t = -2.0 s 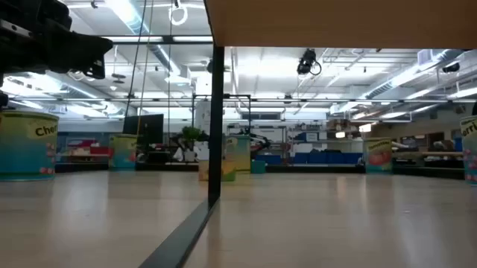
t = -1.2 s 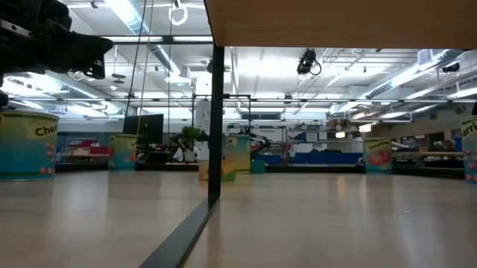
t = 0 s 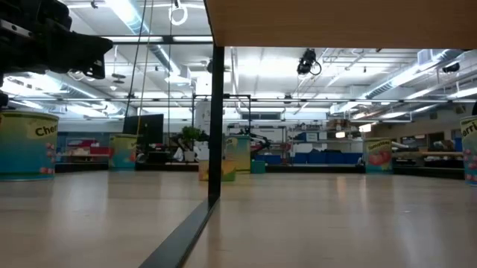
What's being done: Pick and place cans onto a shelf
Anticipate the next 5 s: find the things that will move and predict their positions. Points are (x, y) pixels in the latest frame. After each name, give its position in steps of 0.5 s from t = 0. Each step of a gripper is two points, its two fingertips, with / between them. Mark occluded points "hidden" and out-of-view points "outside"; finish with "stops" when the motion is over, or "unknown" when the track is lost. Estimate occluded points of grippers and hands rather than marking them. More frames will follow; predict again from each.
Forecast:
robot's left gripper: (111, 45)/(109, 43) (111, 45)/(109, 44) (114, 20)/(112, 17) (136, 23)/(135, 21) (112, 28)/(111, 18) (104, 45)/(94, 24) (50, 87)/(47, 78) (44, 107)/(52, 104) (38, 117)/(46, 114) (45, 114)/(52, 110) (39, 118)/(49, 114)

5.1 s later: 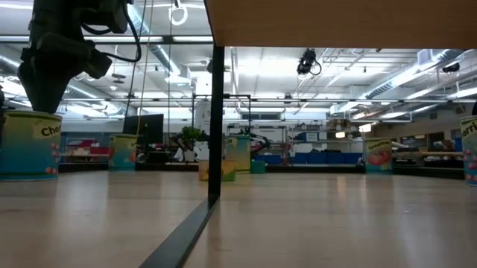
cherries can: (29, 146) (28, 145) (25, 142) (22, 143) (19, 144) (22, 145) (22, 145) (26, 142) (30, 139) (34, 146) (34, 146)
robot's left gripper: (40, 118)/(51, 114) (41, 118)/(51, 113) (47, 120)/(57, 115) (42, 119)/(51, 112) (46, 99)/(55, 92) (49, 100)/(62, 94) (34, 99)/(59, 97) (22, 109)/(50, 109) (22, 121)/(46, 121) (36, 111)/(59, 108) (30, 108)/(51, 107)

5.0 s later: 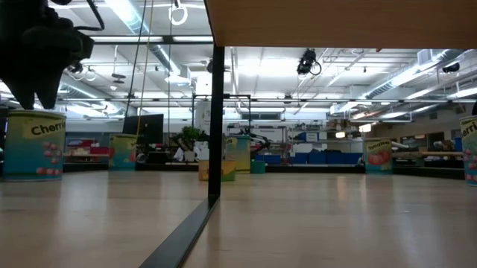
cherries can: (34, 146) (32, 145) (30, 145) (32, 146) (32, 146) (32, 146) (32, 146) (47, 147) (73, 148) (82, 148) (84, 148)
robot's left gripper: (30, 108)/(51, 107) (29, 110)/(49, 107) (27, 118)/(49, 114) (39, 109)/(60, 102) (49, 67)/(58, 40) outside outside/(6, 122) (8, 121)/(47, 119) (54, 116)/(86, 116) (61, 120)/(94, 124) (66, 123)/(101, 126)

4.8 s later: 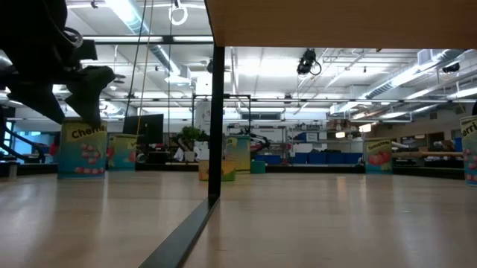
cherries can: (82, 148) (88, 148) (95, 148) (95, 149) (99, 150) (150, 71) hidden hidden hidden hidden hidden
robot's left gripper: (64, 122)/(98, 125) (75, 121)/(111, 120) (81, 125)/(117, 125) (77, 143)/(114, 143) (91, 137)/(123, 137) (150, 62)/(172, 51) outside outside outside outside outside

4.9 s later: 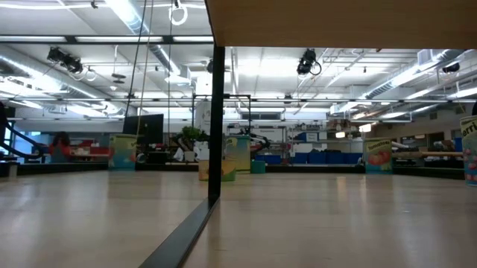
robot's left gripper: outside outside outside outside (61, 59)/(66, 60) (132, 102)/(142, 101) (145, 100)/(164, 100) (146, 107)/(163, 105) (145, 110)/(162, 106) (152, 106)/(170, 99) (152, 106)/(170, 99)
robot's right gripper: outside outside outside outside outside outside (389, 7)/(389, 8) outside (375, 52)/(375, 53) (454, 97)/(455, 98) (457, 105)/(473, 109)

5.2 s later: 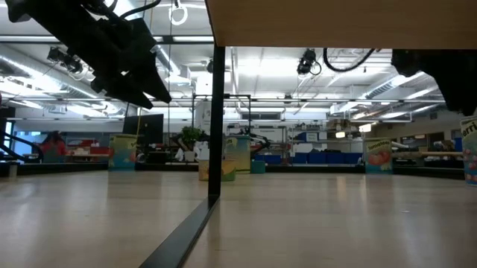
cherries can: (474, 151) (476, 151) (476, 151) (476, 151) (460, 131) (435, 101) hidden hidden hidden hidden hidden
robot's left gripper: (152, 106)/(170, 99) (152, 106)/(170, 99) (152, 106)/(170, 99) (152, 106)/(170, 99) (152, 106)/(170, 99) (152, 106)/(170, 98) (152, 106)/(170, 98) (152, 106)/(170, 98) (154, 104)/(173, 95) (164, 96)/(184, 81) outside
robot's right gripper: (459, 106)/(476, 111) outside outside outside outside (423, 25)/(405, 48) outside outside outside outside outside

